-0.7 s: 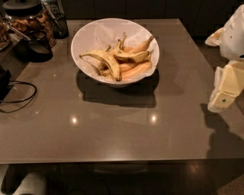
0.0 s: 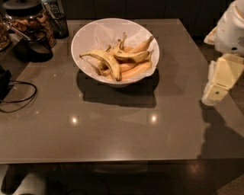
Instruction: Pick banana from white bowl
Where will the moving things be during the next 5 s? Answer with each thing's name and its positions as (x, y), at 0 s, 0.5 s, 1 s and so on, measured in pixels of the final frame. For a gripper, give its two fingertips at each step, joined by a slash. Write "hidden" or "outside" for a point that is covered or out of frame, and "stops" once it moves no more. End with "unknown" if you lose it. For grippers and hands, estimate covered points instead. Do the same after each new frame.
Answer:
robot gripper: (208, 102)/(209, 87) (194, 89)/(195, 75) (180, 76)/(180, 63) (167, 69)/(168, 57) (155, 63)/(157, 51) (143, 58)/(145, 47) (134, 56)/(137, 45) (130, 55)/(132, 44) (129, 55)/(131, 45) (130, 57)/(131, 46) (130, 61)/(132, 49)

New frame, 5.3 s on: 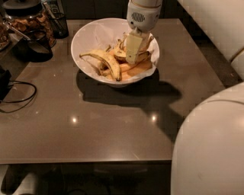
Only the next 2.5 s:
spotted yellow banana: (129, 54) (129, 54) (129, 54) (135, 54) (147, 49) (156, 43)
robot gripper: (131, 63)/(132, 51) (131, 63)/(132, 52) (131, 63)/(132, 54) (137, 64)/(138, 55) (150, 60)/(151, 51) (161, 56)/(162, 48)

